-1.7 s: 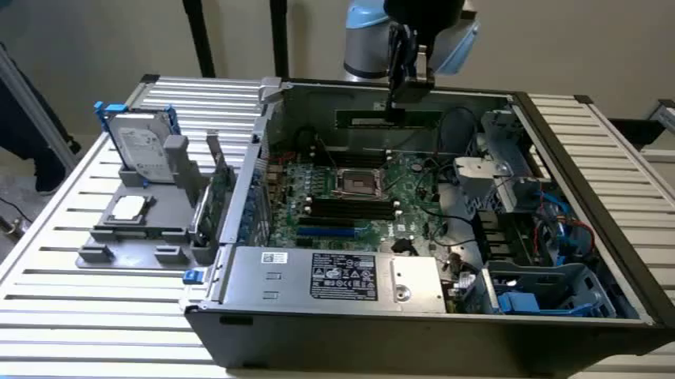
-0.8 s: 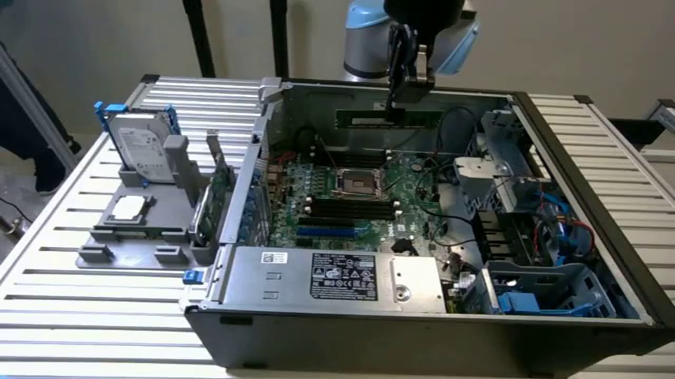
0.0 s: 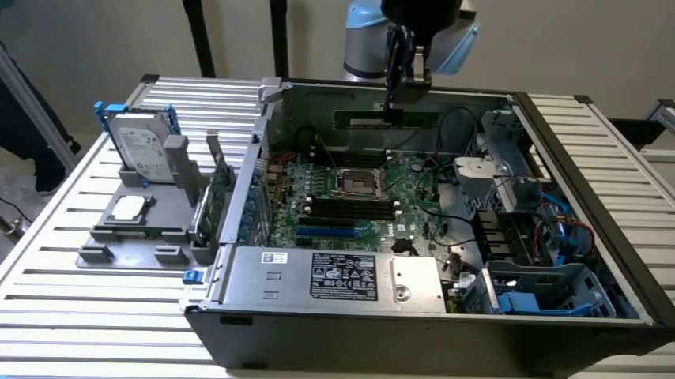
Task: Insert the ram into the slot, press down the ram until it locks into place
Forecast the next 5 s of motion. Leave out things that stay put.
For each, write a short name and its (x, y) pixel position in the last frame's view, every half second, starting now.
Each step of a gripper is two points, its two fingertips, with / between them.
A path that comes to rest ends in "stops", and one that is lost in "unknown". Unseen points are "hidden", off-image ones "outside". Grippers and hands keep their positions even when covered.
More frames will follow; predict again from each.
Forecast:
green RAM stick: (386, 120) (379, 126) (373, 131) (371, 136) (368, 141) (367, 146) (365, 152) (364, 157) (363, 162) (363, 167) (363, 172)
gripper: (394, 110)/(395, 111) (387, 114)/(388, 115) (382, 119)/(382, 121) (379, 124)/(380, 126) (378, 129)/(378, 131) (375, 134)/(375, 136) (373, 139)/(374, 141) (372, 144)/(372, 145) (370, 149)/(370, 150) (369, 153)/(369, 155) (368, 158)/(368, 159)

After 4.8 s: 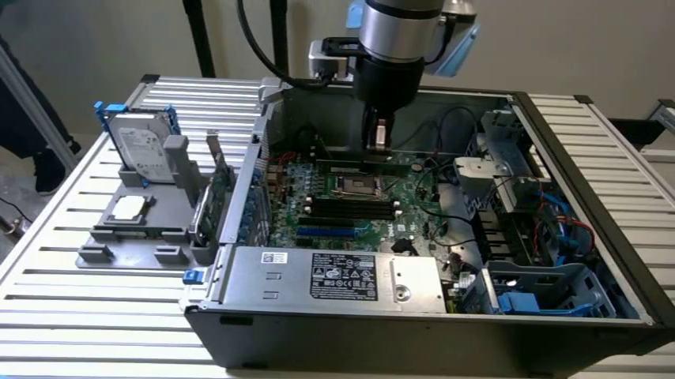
green RAM stick: (363, 169) (362, 175) (362, 181) (361, 187) (361, 193) (359, 197) (357, 200) (355, 202) stops
gripper: (368, 156)/(368, 158) (367, 161)/(367, 162) (366, 167)/(366, 168) (365, 173)/(365, 175) (364, 178)/(364, 179) (363, 182)/(363, 184) (361, 186)/(361, 187) (359, 189)/(359, 191) stops

